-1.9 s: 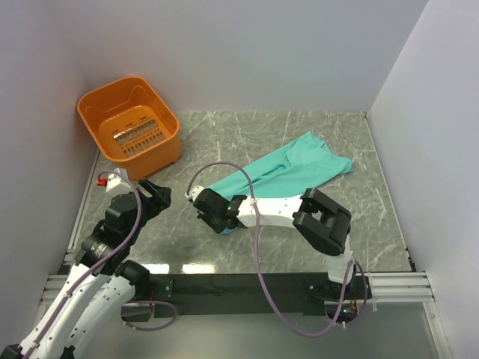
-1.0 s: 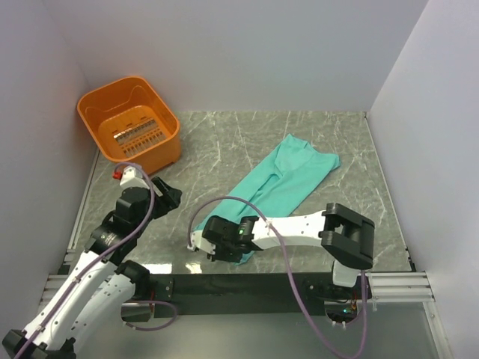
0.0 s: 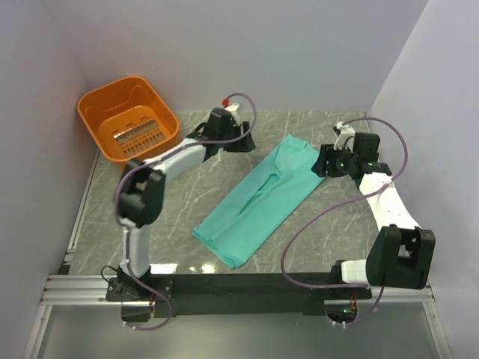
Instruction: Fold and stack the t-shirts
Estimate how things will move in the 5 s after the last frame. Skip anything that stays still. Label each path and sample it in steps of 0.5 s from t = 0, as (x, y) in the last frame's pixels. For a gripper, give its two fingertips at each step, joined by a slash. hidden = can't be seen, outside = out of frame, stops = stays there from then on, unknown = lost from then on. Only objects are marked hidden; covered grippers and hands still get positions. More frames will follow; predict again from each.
teal t-shirt: (263, 200) (263, 200) (263, 200) (261, 197) (241, 185) stops
robot's left gripper: (242, 147)/(255, 148) (263, 154)/(273, 154) (268, 158)/(276, 158) (267, 156)/(267, 156) (225, 147)/(225, 147) (223, 143)/(235, 138) (203, 139)/(219, 138) (201, 218)/(216, 220) (195, 232)/(210, 229) (196, 237)/(210, 233) (194, 235)/(208, 230)
robot's right gripper: (312, 168)/(324, 167) (317, 166)/(328, 167) (317, 167)/(327, 168) (317, 167)/(327, 168) (316, 170)/(327, 171) (303, 183)/(312, 179) (270, 233)/(268, 217) (269, 245)/(265, 229) (269, 256)/(262, 242) (258, 258)/(251, 245) (248, 260)/(243, 249)

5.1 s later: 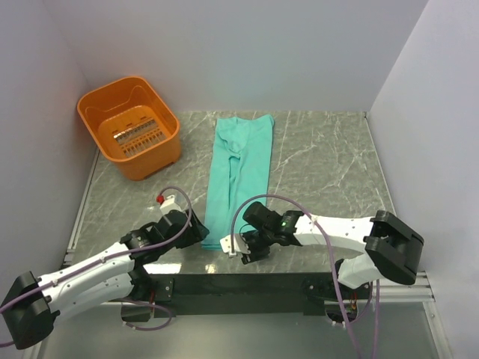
teal t-shirt: (239, 184) (239, 184) (239, 185) (240, 186) (242, 188) (242, 188) (242, 188) (242, 188) (242, 188) (242, 188) (245, 192)
robot's left gripper: (194, 236)/(208, 231) (194, 240)/(208, 235) (196, 240)/(210, 235) (203, 237)/(216, 232) (205, 237)/(217, 232) (202, 239)/(216, 234) (202, 240)/(215, 235) (202, 240)/(215, 235) (202, 240)/(216, 235) (207, 238)/(220, 233) (211, 237)/(224, 233)
robot's right gripper: (248, 260)/(244, 248) (247, 252)/(244, 243) (248, 248)/(247, 246) (253, 247)/(253, 247) (263, 252)/(262, 250) (254, 259)/(252, 251) (250, 256)/(248, 248) (254, 256)/(252, 248) (256, 253)/(255, 248) (260, 252)/(260, 252) (270, 255)/(270, 255)

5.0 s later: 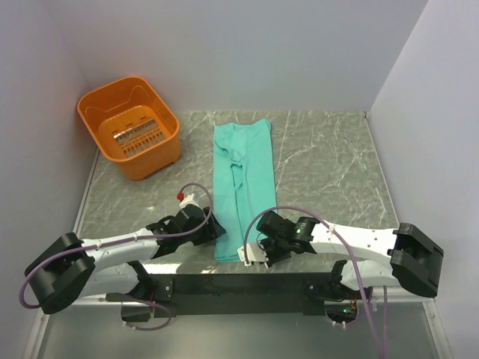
teal t-shirt: (245, 192) (246, 194) (246, 194) (246, 194) (246, 194) (246, 194) (246, 194) (246, 194) (245, 190) (243, 183) (243, 173)
robot's left gripper: (211, 237)/(224, 232) (221, 235)/(233, 230) (202, 228)/(219, 226) (231, 231)/(243, 256) (227, 245)/(229, 270) (229, 248)/(230, 261) (230, 246)/(231, 263) (230, 252)/(229, 269) (233, 257)/(233, 257) (228, 246)/(228, 246) (229, 182)/(229, 182)
robot's right gripper: (271, 255)/(271, 255) (276, 257)/(276, 257) (282, 243)/(280, 233) (286, 258)/(282, 247) (286, 261)/(282, 250) (285, 261)/(281, 251) (284, 263)/(279, 253) (282, 260)/(279, 254) (280, 256)/(280, 256) (278, 236)/(278, 236) (273, 187)/(273, 187)

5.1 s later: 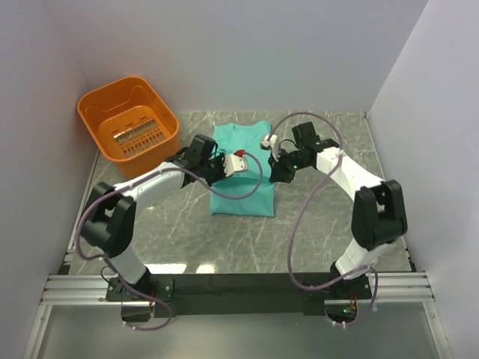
robot's left gripper: (226, 177)/(226, 177) (228, 170)/(228, 170) (228, 167)/(228, 167) (218, 138)/(229, 155) (212, 192)/(222, 209) (208, 192)/(216, 208) (208, 195)/(214, 207) (209, 200)/(209, 200) (210, 199)/(210, 199) (210, 203)/(210, 203) (220, 226)/(220, 226)
robot's right gripper: (270, 180)/(270, 180) (268, 170)/(268, 170) (268, 166)/(268, 166) (271, 152)/(278, 147) (272, 215)/(272, 205) (266, 204)/(267, 194) (268, 206)/(268, 197) (267, 209)/(268, 199) (266, 208)/(268, 200) (270, 206)/(270, 206) (287, 221)/(287, 221)

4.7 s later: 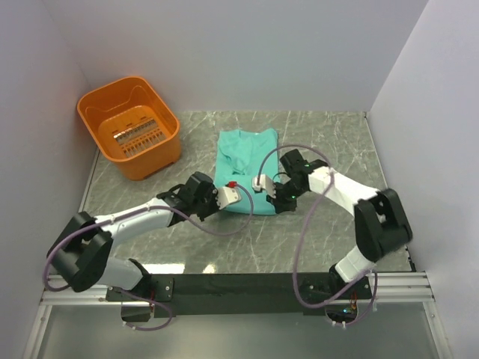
teal t-shirt: (246, 172) (252, 176) (255, 172) (255, 158) (253, 153) (253, 156) (260, 184) (265, 199) (262, 187) (270, 180) (270, 178)
robot's left gripper: (214, 208)/(214, 208) (222, 209)/(222, 209) (225, 160)/(225, 160) (228, 135)/(228, 135) (221, 135)/(221, 135) (223, 150)/(223, 150) (237, 222)/(237, 222) (237, 243)/(237, 243) (233, 150)/(233, 150) (242, 152)/(242, 152) (235, 151)/(235, 151)
robot's right gripper: (276, 212)/(276, 212) (289, 206)/(289, 206) (279, 161)/(279, 161) (282, 142)/(282, 142) (273, 134)/(273, 134) (277, 162)/(277, 162) (296, 223)/(296, 223) (304, 232)/(304, 232) (280, 152)/(280, 152) (293, 166)/(293, 166) (295, 170)/(295, 170)

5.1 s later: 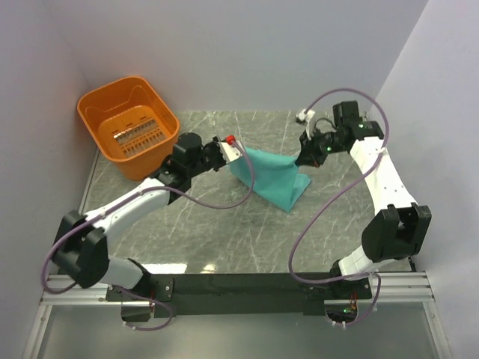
teal t-shirt: (270, 177) (272, 177) (270, 208) (270, 210) (269, 197) (268, 189) (272, 185) (278, 175) stops
robot's left gripper: (234, 147)/(234, 147) (234, 170)/(234, 170) (239, 236)/(239, 236) (241, 246)/(241, 246) (238, 197)/(238, 197) (241, 164)/(241, 164) (248, 158)/(248, 158) (256, 137)/(261, 146) (241, 134)/(253, 146) (255, 171)/(265, 183) (257, 169)/(268, 179)
robot's right gripper: (296, 163)/(296, 163) (301, 182)/(301, 182) (309, 246)/(309, 246) (309, 246)/(309, 246) (303, 201)/(303, 201) (301, 178)/(301, 178) (304, 173)/(304, 173) (309, 167)/(311, 166) (314, 162)/(322, 160) (300, 173)/(302, 172) (310, 169)/(312, 169)

